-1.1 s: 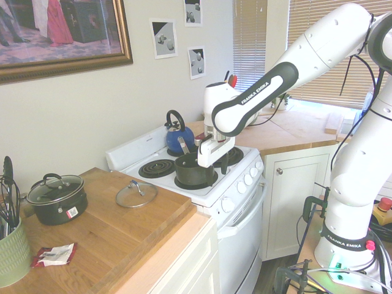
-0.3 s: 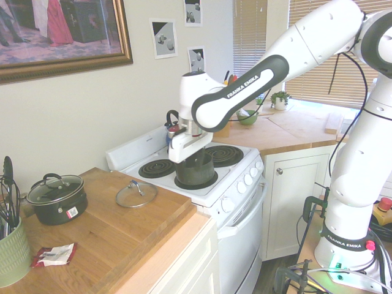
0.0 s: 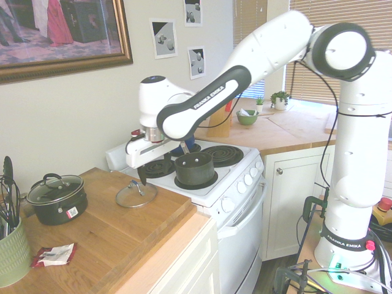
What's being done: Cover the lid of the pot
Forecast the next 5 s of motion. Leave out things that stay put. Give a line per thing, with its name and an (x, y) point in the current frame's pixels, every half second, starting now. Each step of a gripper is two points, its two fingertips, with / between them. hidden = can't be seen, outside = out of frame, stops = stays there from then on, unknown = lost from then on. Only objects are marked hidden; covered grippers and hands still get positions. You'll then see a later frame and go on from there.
small glass lid with metal handle: (137, 195) (137, 195) (137, 195) (137, 195) (139, 193) (138, 189) (135, 184) (143, 169) (170, 151) (187, 155) (190, 156)
robot gripper: (145, 185)/(166, 173) (124, 187)/(147, 175) (123, 190)/(144, 179) (126, 193)/(145, 183) (130, 192)/(143, 184) (131, 186)/(140, 181) (131, 180)/(137, 176) (140, 164)/(144, 162) (167, 146)/(171, 144) (184, 151)/(188, 149) (186, 151)/(191, 149)

